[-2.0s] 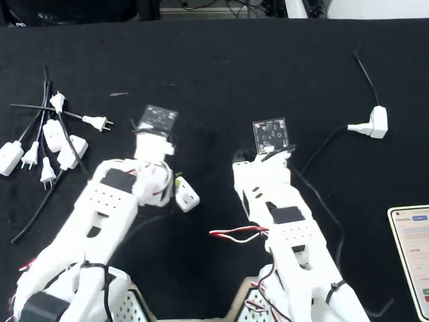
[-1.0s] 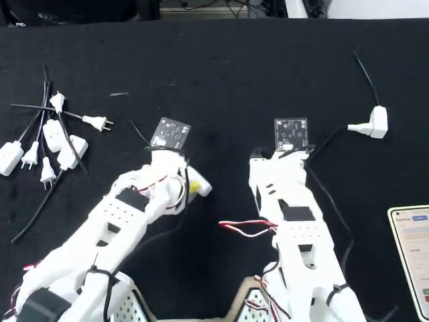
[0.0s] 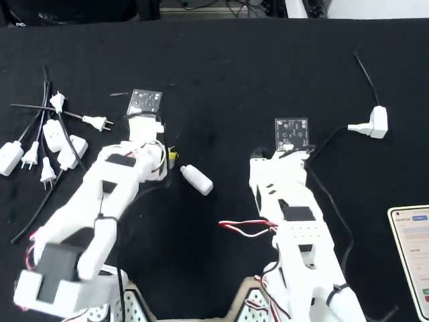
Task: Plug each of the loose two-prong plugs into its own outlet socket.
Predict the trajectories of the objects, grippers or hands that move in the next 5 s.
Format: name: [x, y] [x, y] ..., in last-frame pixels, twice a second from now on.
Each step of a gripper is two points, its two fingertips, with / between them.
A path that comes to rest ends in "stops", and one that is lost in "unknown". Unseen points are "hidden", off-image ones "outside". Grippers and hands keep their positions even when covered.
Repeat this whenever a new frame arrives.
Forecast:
white outlet socket with black cord: [196, 181] [196, 181] [196, 181] [196, 181] [193, 195] [190, 202] [189, 205] [189, 205] hidden [194, 192] [209, 187]
left gripper: [160, 154]/[177, 155] [158, 164]/[172, 166] [163, 156]/[182, 157] [170, 157]/[188, 158] [169, 168]/[184, 170] [161, 163]/[177, 166] [154, 167]/[171, 169] [137, 162]/[154, 162] [124, 158]/[140, 155] [125, 163]/[139, 161] [142, 180]/[158, 180]
right gripper: [255, 152]/[268, 151] [255, 152]/[268, 151] [255, 152]/[268, 151] [255, 152]/[268, 151] [255, 152]/[268, 151] [246, 160]/[260, 158] [212, 192]/[225, 185] [185, 224]/[202, 207] [188, 223]/[202, 203] [194, 208]/[206, 188] [206, 203]/[218, 181]

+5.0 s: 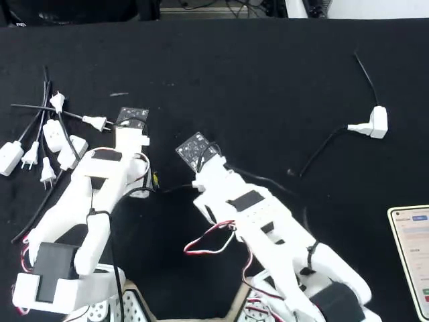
white outlet socket with black cord: [209, 187] [206, 190] [206, 190] [206, 190] [206, 190] [206, 190] [206, 190] [201, 195] stops
left gripper: [142, 180]/[158, 180] [106, 169]/[123, 166] [100, 151]/[117, 147] [140, 170]/[158, 171] [134, 174]/[152, 174] [127, 178]/[145, 177] [127, 178]/[145, 177] [125, 180]/[141, 180] [77, 162]/[96, 158] [51, 148]/[68, 142] [34, 141]/[51, 134]
right gripper: [206, 203]/[218, 181] [206, 194]/[217, 181] [209, 193]/[220, 181] [225, 191]/[237, 182] [222, 192]/[233, 183] [218, 194]/[229, 185] [214, 192]/[226, 183] [207, 198]/[219, 188] [223, 186]/[235, 178] stops

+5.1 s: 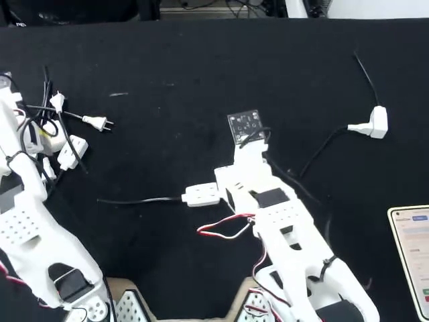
white two-prong plug with black cord: [48, 172] [48, 172] [49, 172] hidden hidden hidden hidden hidden hidden [210, 165] [210, 165]
left gripper: [32, 141]/[50, 133] [36, 148]/[53, 142] [35, 174]/[60, 161] [36, 158]/[47, 152] [17, 138]/[28, 131] [94, 134]/[106, 133] [206, 158]/[217, 164] [228, 151]/[240, 159] [228, 153]/[247, 165] [191, 172]/[208, 181] [195, 182]/[210, 189]
right gripper: [223, 186]/[235, 178] [223, 186]/[235, 178] [223, 186]/[235, 178] [223, 186]/[235, 178] [223, 186]/[235, 178] [255, 174]/[268, 172] [273, 173]/[286, 175] stops

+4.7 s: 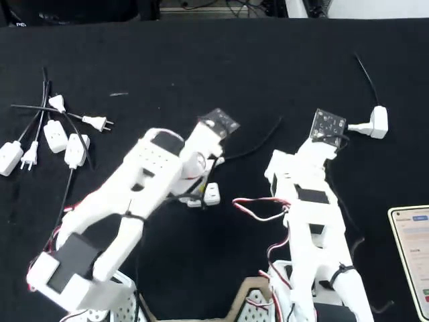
white outlet socket with black cord: [201, 195] [201, 195] [194, 192] [189, 190] stops
left gripper: [187, 180]/[203, 190] [200, 183]/[215, 189] [189, 179]/[204, 183] [173, 172]/[190, 176] [131, 179]/[150, 177] [132, 181]/[151, 180] [132, 180]/[151, 178] stops
right gripper: [273, 173]/[286, 175] [273, 173]/[286, 175] [270, 173]/[283, 174] [261, 172]/[275, 171] [243, 174]/[255, 166] [228, 184]/[232, 168] [227, 183]/[227, 164] [219, 180]/[215, 159] [216, 176]/[213, 159] [214, 172]/[210, 160] [225, 189]/[225, 177]

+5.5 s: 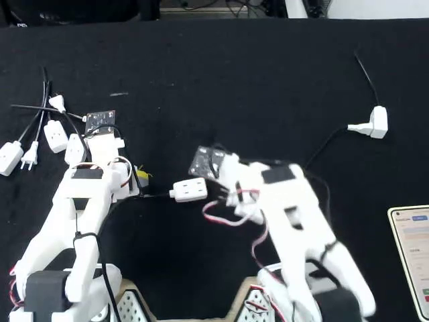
white two-prong plug with black cord: [235, 199] [237, 208] [237, 212] [237, 210] [237, 209] [236, 210] [236, 210] [236, 209] hidden hidden hidden
left gripper: [132, 178]/[151, 176] [132, 178]/[151, 176] [132, 179]/[151, 177] [132, 179]/[151, 177] [132, 179]/[151, 177] [132, 179]/[151, 177] [132, 179]/[151, 177] [132, 179]/[151, 177] [132, 179]/[151, 177] [104, 171]/[130, 166] [81, 164]/[119, 157]
right gripper: [235, 206]/[239, 194] [237, 214]/[241, 203] [236, 218]/[241, 207] [237, 216]/[241, 205] [237, 215]/[241, 204] [236, 216]/[240, 205] [236, 216]/[240, 205] [236, 215]/[240, 203] [233, 206]/[237, 195] [188, 191]/[195, 180] [172, 186]/[179, 176]

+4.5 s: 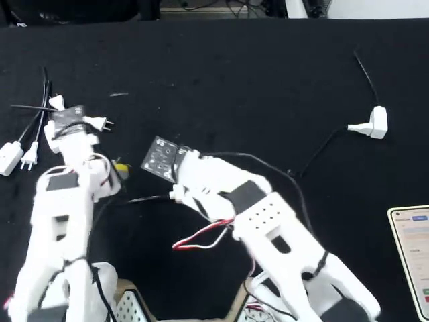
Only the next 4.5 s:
left gripper: [104, 171]/[130, 166] [81, 164]/[119, 157] [96, 166]/[135, 159] [113, 168]/[151, 172] [111, 167]/[149, 170] [110, 165]/[147, 168] [109, 164]/[145, 166] [110, 166]/[147, 167] stops
right gripper: [188, 191]/[195, 180] [172, 186]/[179, 176] [170, 184]/[178, 174] [168, 184]/[176, 174] [164, 186]/[172, 176] [159, 188]/[168, 178] [155, 190]/[164, 180] [155, 190]/[164, 180] [155, 190]/[164, 180] [157, 188]/[167, 178]

